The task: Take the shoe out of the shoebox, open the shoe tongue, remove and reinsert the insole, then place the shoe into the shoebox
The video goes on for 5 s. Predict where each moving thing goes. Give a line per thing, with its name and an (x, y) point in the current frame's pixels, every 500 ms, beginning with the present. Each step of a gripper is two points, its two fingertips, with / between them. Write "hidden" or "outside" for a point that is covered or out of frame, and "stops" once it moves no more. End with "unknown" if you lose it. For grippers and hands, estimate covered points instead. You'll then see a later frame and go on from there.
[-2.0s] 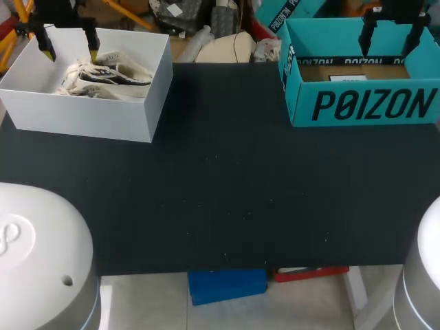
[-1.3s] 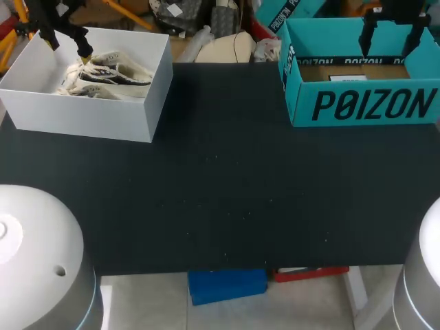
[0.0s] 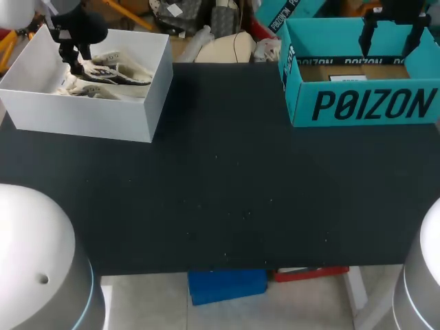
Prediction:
black and white canvas sneaker: (96, 102) (96, 102) (96, 102) (96, 102) (91, 80) (100, 56) (136, 68) (172, 108) (207, 148) (229, 173) (229, 175)
white and blue insole: hidden hidden hidden hidden hidden hidden (139, 73) (175, 113) (210, 153) (231, 178) (232, 180)
robot's left gripper: (87, 60)/(84, 76) (97, 75)/(94, 86) (104, 87)/(101, 97) (105, 99)/(103, 103) (100, 76)/(100, 76) (101, 34)/(101, 34) (156, 54)/(156, 55) (208, 113)/(208, 113) (230, 140)/(230, 141) (239, 166)/(239, 167) (254, 146)/(254, 165)

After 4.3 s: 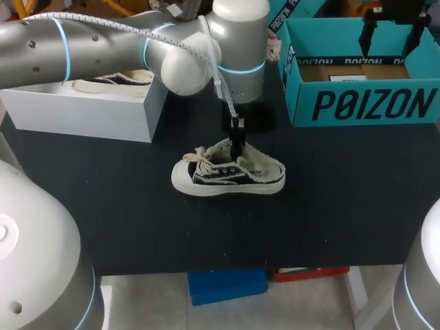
robot's left gripper: (237, 159)/(237, 160) (248, 161)/(248, 172) (237, 128)/(237, 153) (186, 122)/(183, 147) (168, 123)/(162, 149) stops
robot's right gripper: (365, 57)/(400, 56) (365, 57)/(400, 56) (365, 57)/(400, 56) (365, 57)/(400, 56) (365, 57)/(400, 56) (316, 64)/(347, 57) (281, 105)/(304, 83) (285, 107)/(306, 83) (285, 107)/(306, 83) (276, 134)/(288, 106) (291, 143)/(291, 114)

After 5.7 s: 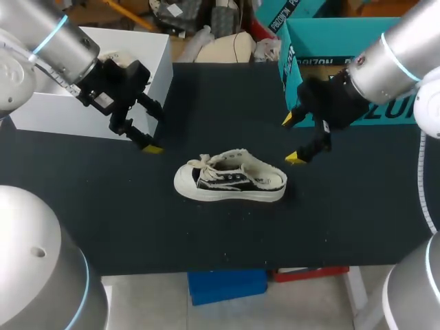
robot's left gripper: (167, 124)/(161, 150) (167, 124)/(161, 150) (167, 124)/(161, 150) (167, 124)/(161, 150) (167, 124)/(161, 150) (167, 124)/(161, 150) (167, 124)/(161, 150) (170, 115)/(166, 142) (206, 130)/(213, 155) (213, 127)/(222, 145) (208, 127)/(231, 142)
robot's right gripper: (287, 160)/(285, 130) (278, 169)/(276, 141) (276, 179)/(278, 152) (272, 188)/(277, 162) (269, 193)/(273, 166) (265, 195)/(268, 168) (262, 198)/(265, 175) stops

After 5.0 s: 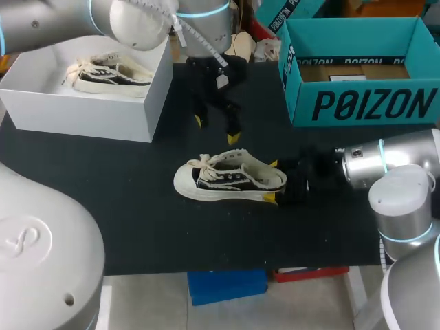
robot's left gripper: (208, 127)/(231, 142) (203, 130)/(237, 141) (219, 142)/(254, 152) (224, 153)/(257, 164) (223, 162)/(253, 176) (219, 165)/(243, 180) (226, 169)/(236, 176) (233, 168)/(234, 168) (234, 156)/(235, 157) (211, 158)/(211, 158) (184, 154)/(205, 161)

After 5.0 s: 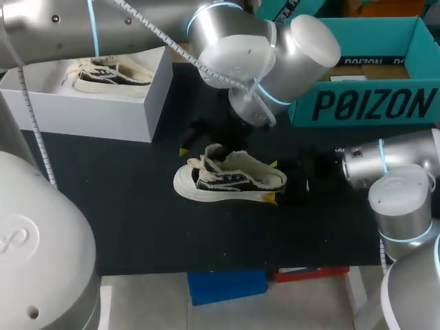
robot's left gripper: (184, 154)/(205, 161) (163, 154)/(195, 163) (153, 162)/(185, 170) (159, 166)/(191, 173) (183, 140)/(210, 149) (230, 141)/(231, 142) (235, 147)/(235, 147) (233, 153)/(233, 153) (237, 152)/(237, 152) (240, 160)/(240, 160) (238, 175)/(238, 175)

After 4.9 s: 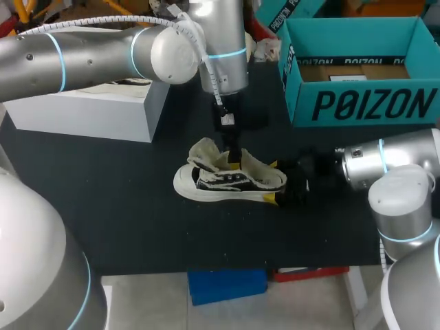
white and blue insole: (232, 184) (232, 184) (232, 184) (232, 184) (232, 184) (232, 184) (232, 183) (233, 182) (234, 179) (236, 175) (237, 177)
robot's left gripper: (238, 172)/(238, 172) (240, 186)/(240, 186) (239, 194)/(239, 194) (240, 195)/(240, 195) (240, 188)/(239, 196) (235, 185)/(235, 193) (234, 177)/(235, 184) (235, 180)/(235, 182) (236, 179)/(236, 180) (238, 170)/(238, 171) (241, 177)/(241, 178)

